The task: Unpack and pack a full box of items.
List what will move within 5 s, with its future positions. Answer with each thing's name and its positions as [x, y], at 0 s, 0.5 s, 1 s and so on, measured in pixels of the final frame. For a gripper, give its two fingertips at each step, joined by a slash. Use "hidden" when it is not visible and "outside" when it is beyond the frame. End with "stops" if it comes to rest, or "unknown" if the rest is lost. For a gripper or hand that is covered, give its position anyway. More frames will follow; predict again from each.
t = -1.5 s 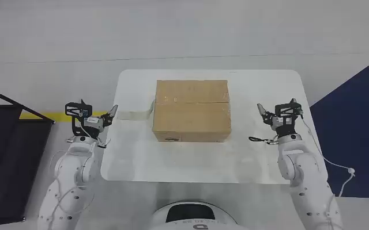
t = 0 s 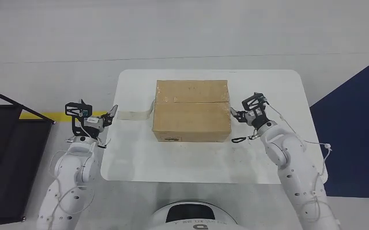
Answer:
robot's right gripper: [226, 110]/[255, 94] [228, 124]/[246, 101] [227, 134]/[247, 110] [226, 140]/[246, 115] [224, 140]/[245, 115] [227, 115]/[254, 96] [223, 105]/[252, 90] [222, 77]/[256, 67] [218, 71]/[248, 68] [212, 62]/[241, 60] [212, 63]/[241, 60]

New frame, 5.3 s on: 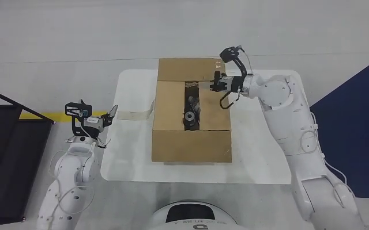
brown cardboard box: [192, 110] [191, 111] [189, 111] [189, 112] [187, 112] [185, 111] [184, 111] [184, 111] [183, 112] [187, 112] [194, 110]
robot's left gripper: [81, 102]/[119, 107] [81, 102]/[119, 107] [81, 102]/[119, 107] [81, 102]/[119, 107] [81, 102]/[119, 107] [81, 102]/[119, 107] [77, 98]/[116, 103] [79, 83]/[128, 95] [99, 93]/[136, 104] [117, 96]/[148, 110] [131, 88]/[160, 104]
robot's right gripper: [197, 86]/[215, 76] [183, 100]/[195, 95] [169, 103]/[181, 104] [159, 90]/[166, 96] [139, 112]/[148, 110] [138, 131]/[148, 125] [140, 112]/[152, 104] [165, 85]/[176, 77] [204, 78]/[209, 66] [233, 86]/[232, 75] [246, 92]/[244, 84]

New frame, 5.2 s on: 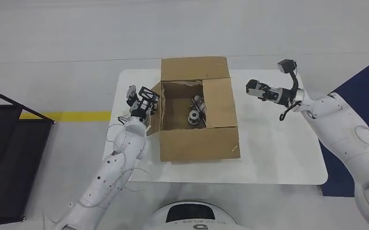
robot's left gripper: [129, 87]/[158, 102] [135, 79]/[167, 97] [177, 84]/[195, 111] [195, 88]/[211, 116] [209, 81]/[228, 110] [225, 84]/[240, 115] [201, 63]/[226, 90] [118, 82]/[153, 96] [101, 88]/[135, 97] stops
robot's right gripper: [248, 93]/[246, 85] [243, 96]/[243, 92] [239, 98]/[241, 96] [235, 101]/[235, 101] [237, 98]/[232, 103] [293, 93]/[272, 91] [271, 106]/[257, 112] [259, 96]/[252, 107] [257, 88]/[247, 95] [208, 102]/[219, 98] [194, 112]/[219, 101]

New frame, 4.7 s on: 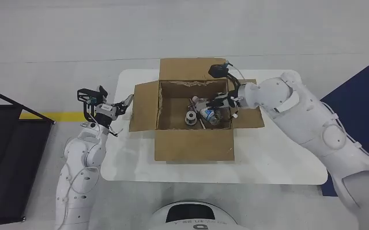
robot's right gripper: [195, 108]/[216, 100] [194, 111]/[220, 98] [197, 113]/[222, 100] [200, 117]/[220, 104] [203, 116]/[215, 109] [199, 107]/[211, 99] [201, 112]/[213, 102] [210, 106]/[210, 106] [200, 113]/[213, 105] [196, 114]/[216, 103] [194, 115]/[218, 102]

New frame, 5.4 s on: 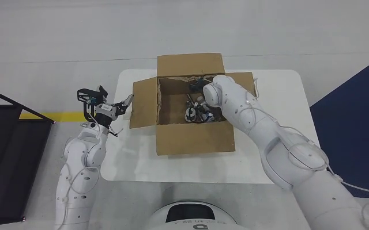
clear plastic water bottle: [207, 113] [208, 109] [207, 94] [218, 88] [243, 83] [299, 69] [294, 79] [287, 85] [285, 88] [285, 91] [284, 94]
robot's right gripper: [198, 114]/[215, 105] [198, 108]/[211, 101] [190, 92]/[202, 83] [213, 87]/[225, 76] [248, 62]/[262, 55] [295, 61]/[309, 65] [288, 74]/[304, 79] [280, 81]/[295, 85] [282, 82]/[297, 87] [285, 80]/[312, 87] [283, 65]/[305, 67]

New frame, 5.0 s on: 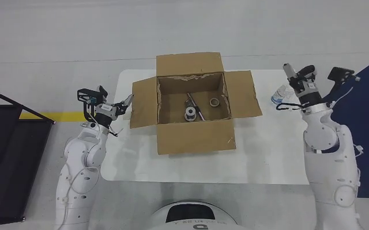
small white wire spool: [190, 114] [190, 114] [190, 114] [190, 114] [190, 114] [189, 114] [191, 114] [191, 114] [191, 108] [206, 88] [239, 98]
robot's right gripper: [283, 65]/[305, 67] [227, 67]/[240, 68] [225, 68]/[236, 69] [180, 93]/[201, 86] [180, 113]/[198, 103] [181, 114]/[194, 107] [176, 111]/[199, 99] [180, 118]/[202, 105] [185, 107]/[191, 103] [200, 87]/[201, 86] [229, 98]/[229, 98]

